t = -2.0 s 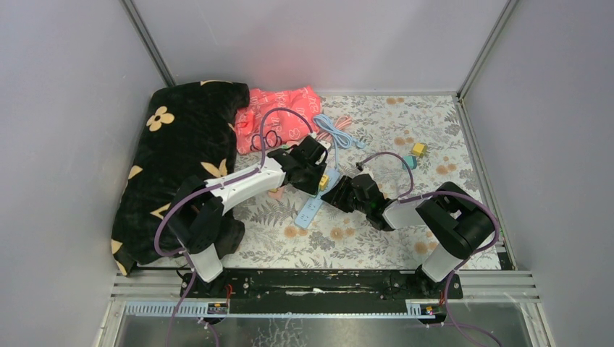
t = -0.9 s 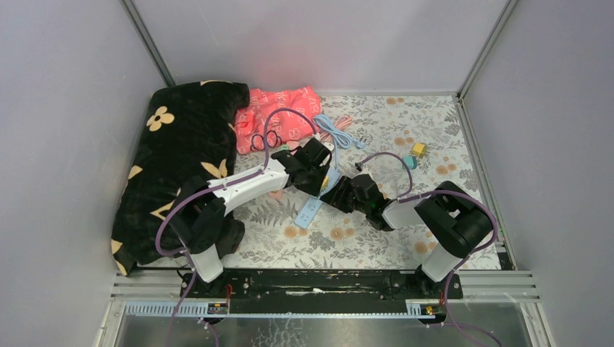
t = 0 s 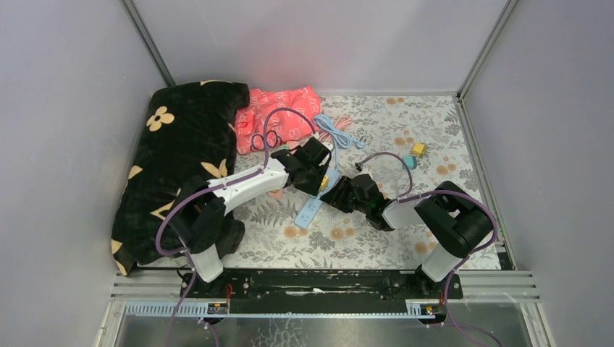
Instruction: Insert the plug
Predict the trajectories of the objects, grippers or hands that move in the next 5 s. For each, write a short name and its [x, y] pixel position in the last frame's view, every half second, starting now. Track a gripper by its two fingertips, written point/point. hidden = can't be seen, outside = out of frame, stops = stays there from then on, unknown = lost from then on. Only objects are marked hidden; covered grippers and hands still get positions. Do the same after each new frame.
robot's left gripper: [309, 189]/[315, 192] [310, 190]/[316, 192] [311, 191]/[317, 194] [312, 191]/[318, 194] [312, 192]/[318, 195] [312, 192]/[318, 195] [312, 193]/[318, 196] [312, 194]/[318, 197] [312, 194]/[318, 197] [306, 198]/[321, 204] [299, 182]/[321, 189]

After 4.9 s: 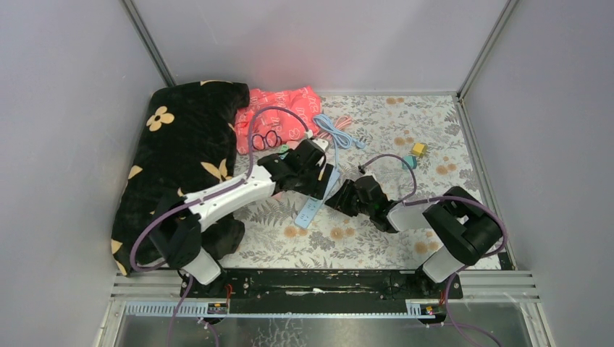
robot's left gripper: [301, 184]/[322, 192] [273, 163]/[300, 169] [250, 166]/[279, 173] [246, 166]/[275, 172] [245, 166]/[274, 172] [246, 166]/[275, 171] [246, 166]/[274, 171] [246, 166]/[274, 171] stops
robot's right gripper: [326, 202]/[332, 205] [333, 193]/[351, 196] [374, 165]/[396, 171] [397, 152]/[417, 161] [394, 155]/[412, 163] [393, 155]/[413, 160] [396, 165]/[417, 165] [392, 163]/[409, 161] [392, 163]/[406, 161] [394, 162]/[405, 160] [388, 168]/[399, 167]

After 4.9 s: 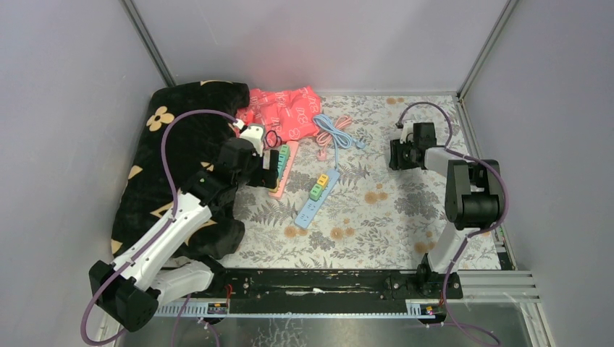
teal plug adapter: hidden [371, 171] [359, 178] [350, 185] [341, 191] [335, 195] [334, 195] [315, 193] [307, 191] [303, 192] [301, 196]
robot's left gripper: [249, 167]/[277, 173] [258, 166]/[285, 172] [274, 170]/[298, 174] [298, 185]/[320, 186] [318, 192]/[336, 193] [326, 196]/[336, 197] [329, 197]/[334, 197] [309, 190]/[315, 191] [295, 185]/[302, 187] [295, 191]/[302, 194] [296, 194]/[303, 197]
robot's right gripper: [390, 166]/[401, 164] [371, 173]/[382, 170] [352, 185]/[361, 179] [337, 198]/[344, 189] [330, 203]/[336, 193] [329, 204]/[335, 193] [328, 205]/[334, 194] [323, 203]/[334, 189] [325, 198]/[338, 196] [324, 202]/[333, 206] [319, 200]/[326, 204]

